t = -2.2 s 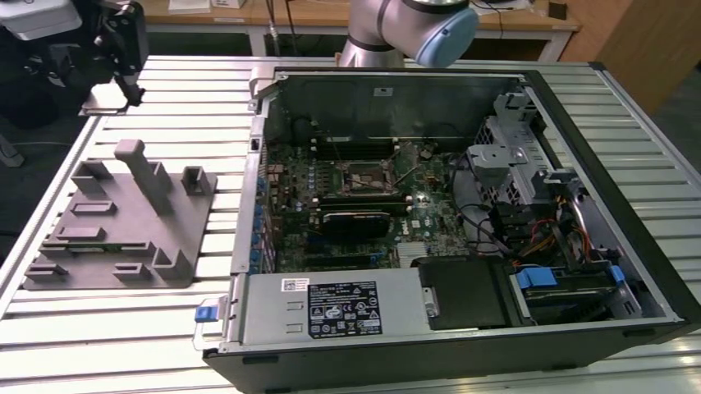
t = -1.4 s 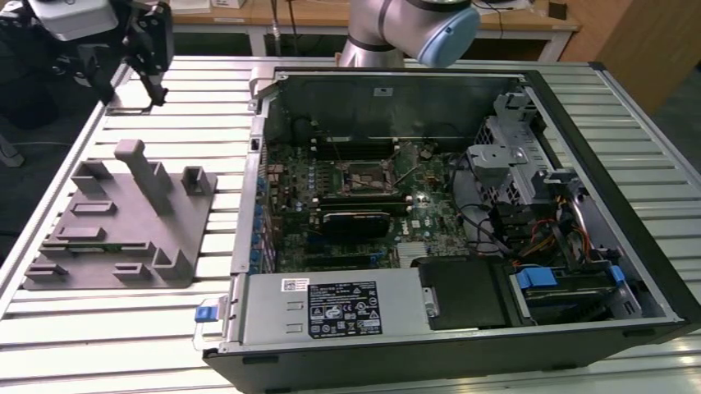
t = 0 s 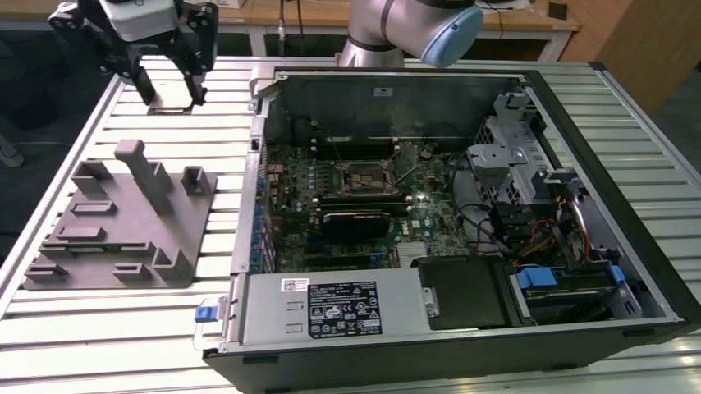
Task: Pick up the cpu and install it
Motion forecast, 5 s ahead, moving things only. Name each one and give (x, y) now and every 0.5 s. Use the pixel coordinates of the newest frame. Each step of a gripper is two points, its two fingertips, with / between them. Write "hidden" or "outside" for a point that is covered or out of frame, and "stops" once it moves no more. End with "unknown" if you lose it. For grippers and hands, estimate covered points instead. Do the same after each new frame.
silver square CPU: (171, 97) (185, 96) (199, 96) (212, 96) (225, 96) (235, 96) (246, 96) (256, 95) (266, 95) (276, 95) (284, 95)
gripper: (197, 99)/(156, 100) (211, 99)/(170, 100) (224, 99)/(183, 100) (237, 99)/(196, 100) (249, 99)/(209, 99) (259, 98)/(219, 99) (268, 98)/(228, 99) (278, 98)/(238, 99) (288, 98)/(248, 98) (297, 97)/(257, 98) (305, 97)/(265, 98)

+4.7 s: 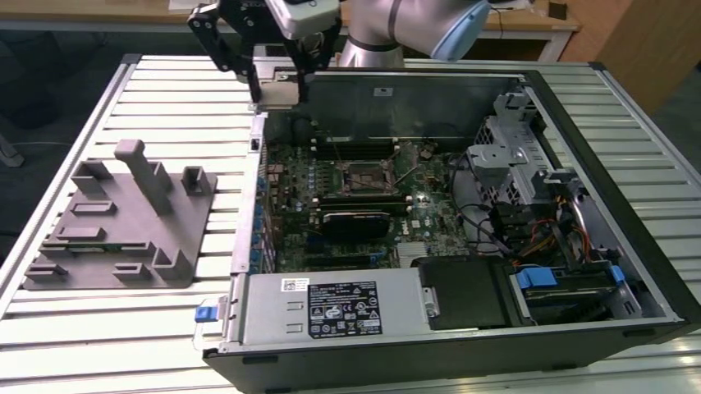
silver square CPU: (279, 95) (288, 95) (295, 94) (302, 94) (310, 94) (317, 94) (325, 94) (336, 94) (347, 94) (353, 98) (357, 102)
gripper: (300, 97)/(260, 98) (308, 97)/(268, 98) (315, 97)/(276, 98) (323, 97)/(284, 98) (330, 97)/(290, 98) (336, 97)/(297, 98) (344, 97)/(306, 98) (355, 97)/(317, 97) (365, 97)/(327, 98) (372, 101)/(334, 101) (375, 105)/(338, 106)

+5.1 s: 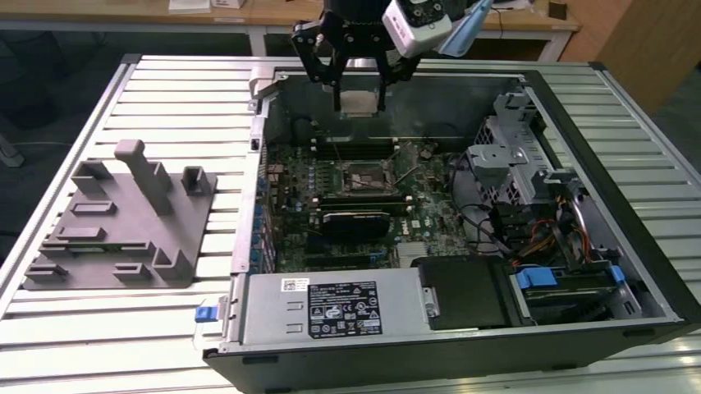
silver square CPU: (358, 103) (362, 108) (364, 112) (366, 116) (368, 121) (369, 126) (367, 130) (366, 133) (366, 136) (365, 140) (365, 143)
gripper: (376, 106)/(339, 106) (379, 110)/(343, 111) (381, 115)/(346, 116) (383, 119)/(348, 120) (384, 124)/(350, 125) (384, 129)/(351, 129) (382, 132)/(350, 133) (381, 134)/(349, 135) (380, 138)/(349, 138) (380, 142)/(349, 142) (379, 145)/(348, 146)

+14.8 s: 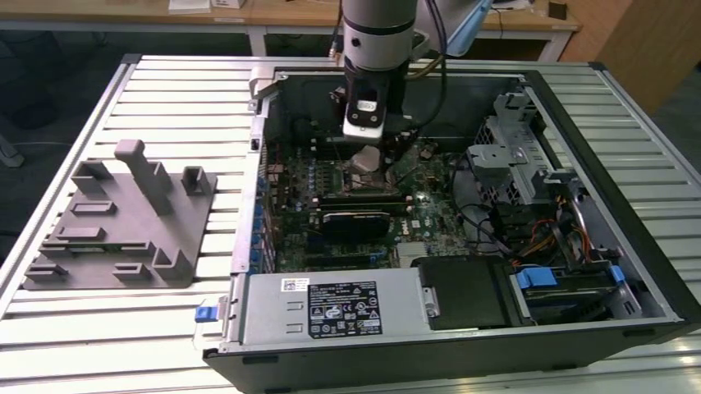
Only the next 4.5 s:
gripper: (382, 169)/(360, 154) (381, 170)/(361, 154) (380, 171)/(362, 154) (379, 173)/(363, 155) (378, 174)/(364, 155) (376, 176)/(365, 156) stops

